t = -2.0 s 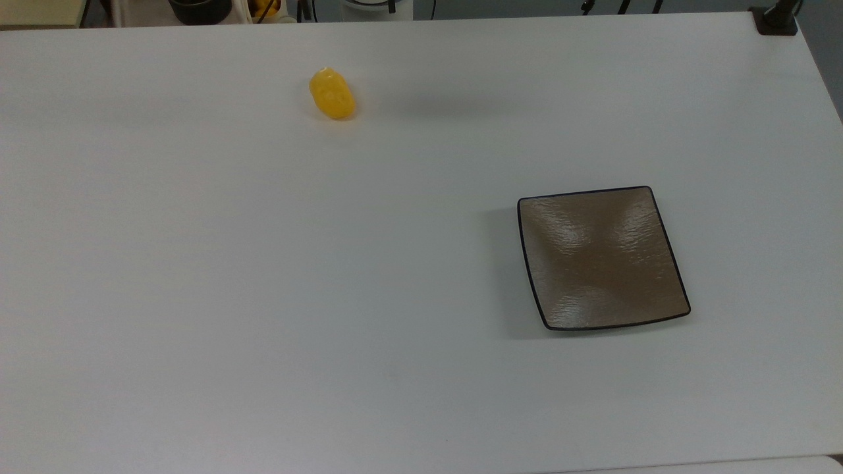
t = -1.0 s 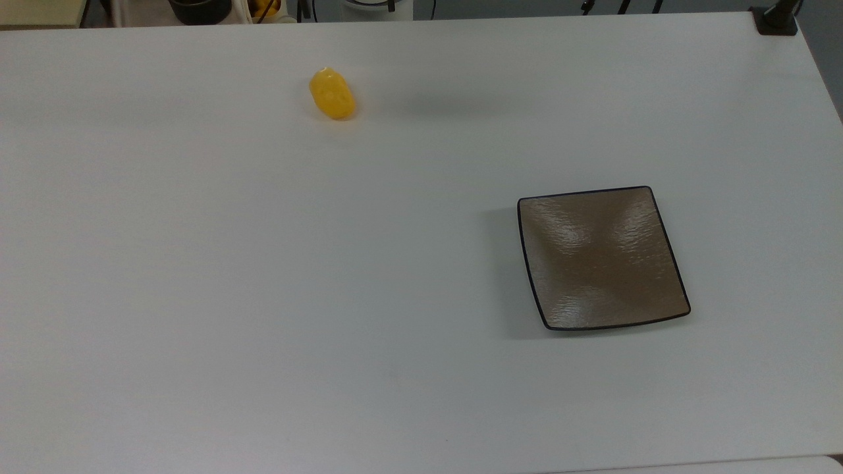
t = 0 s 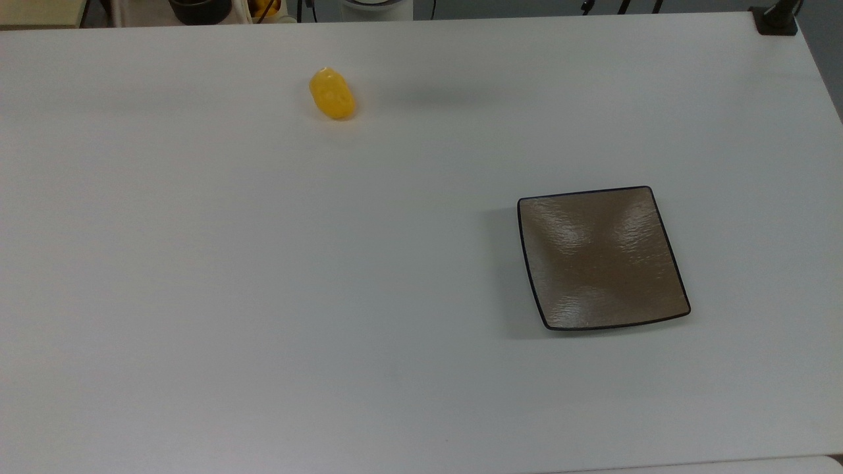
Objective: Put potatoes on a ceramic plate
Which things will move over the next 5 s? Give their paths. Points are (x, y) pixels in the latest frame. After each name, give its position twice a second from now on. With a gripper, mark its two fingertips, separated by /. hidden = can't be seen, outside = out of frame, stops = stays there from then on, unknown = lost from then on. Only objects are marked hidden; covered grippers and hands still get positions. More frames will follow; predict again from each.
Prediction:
gripper: (314, 1)/outside outside outside outside outside (306, 24)/(360, 11) (299, 67)/(351, 55) (300, 97)/(349, 85) (304, 106)/(349, 92) (311, 106)/(342, 97) (300, 98)/(334, 90)

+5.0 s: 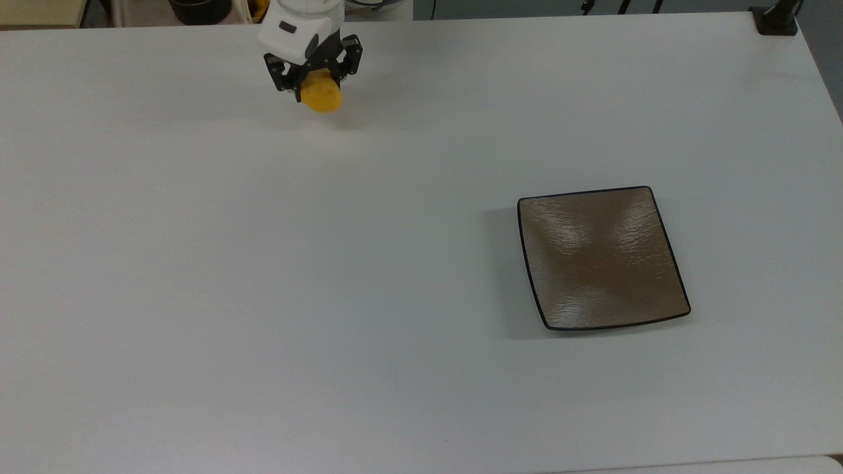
yellow potato: (320, 87) (312, 54) (338, 56) (433, 116) (522, 174) (578, 213) (601, 242) (607, 266) stops
gripper: (299, 97)/(333, 89) (290, 65)/(331, 58) (313, 63)/(359, 61) (413, 123)/(459, 123) (500, 189)/(546, 187) (559, 225)/(602, 221) (575, 250)/(617, 245) (563, 249)/(626, 241) (547, 237)/(615, 230) (458, 115)/(532, 121) outside/(435, 8)

